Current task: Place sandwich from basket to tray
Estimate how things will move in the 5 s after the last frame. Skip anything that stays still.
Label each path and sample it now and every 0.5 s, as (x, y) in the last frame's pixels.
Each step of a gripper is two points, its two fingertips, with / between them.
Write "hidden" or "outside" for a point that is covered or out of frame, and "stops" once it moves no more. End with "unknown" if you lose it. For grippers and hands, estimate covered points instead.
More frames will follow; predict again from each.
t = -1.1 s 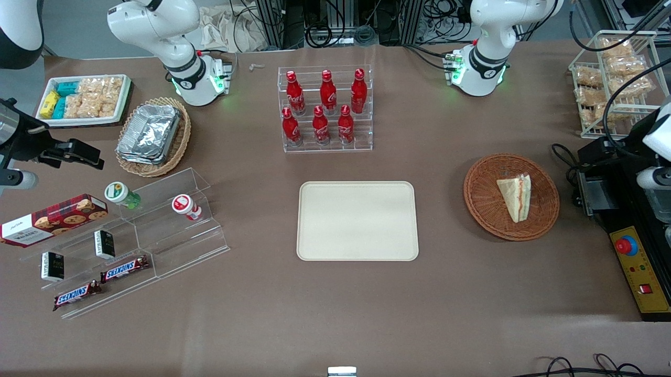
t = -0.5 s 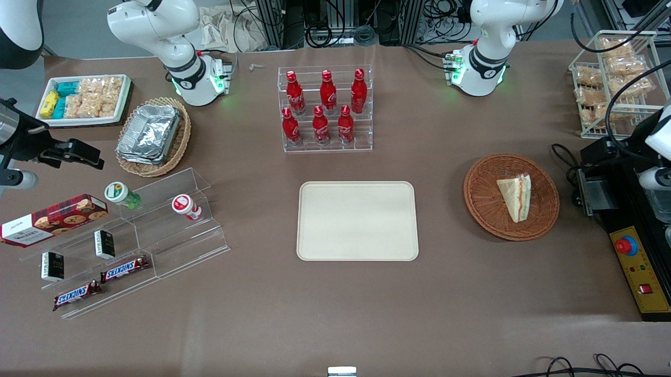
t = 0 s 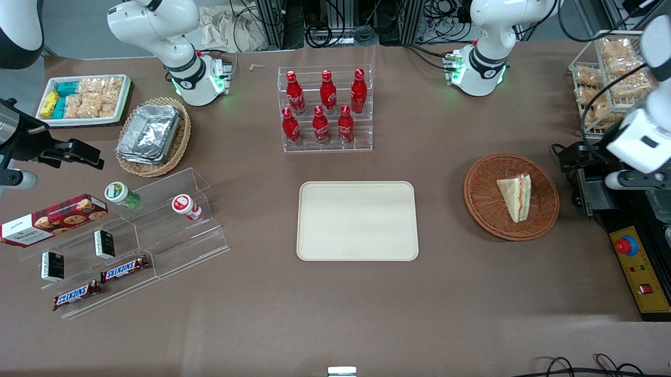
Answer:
gripper: (562, 169)/(605, 168) (532, 171)/(568, 166) (524, 187)/(555, 181) (513, 186)/(541, 178) (506, 191)/(533, 183) (508, 191)/(523, 186) (519, 191)/(524, 188) (521, 188)/(527, 185) (469, 179)/(475, 177) (412, 193)/(417, 193) (403, 210)/(408, 209)

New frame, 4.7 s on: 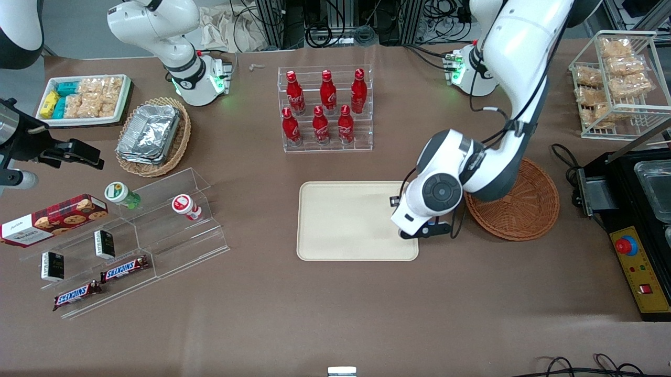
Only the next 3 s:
gripper: (408, 201)/(413, 200) (402, 213)/(406, 212) (396, 217)/(414, 214) (455, 215)/(486, 205) (525, 200)/(563, 193) (577, 179)/(620, 183) unknown

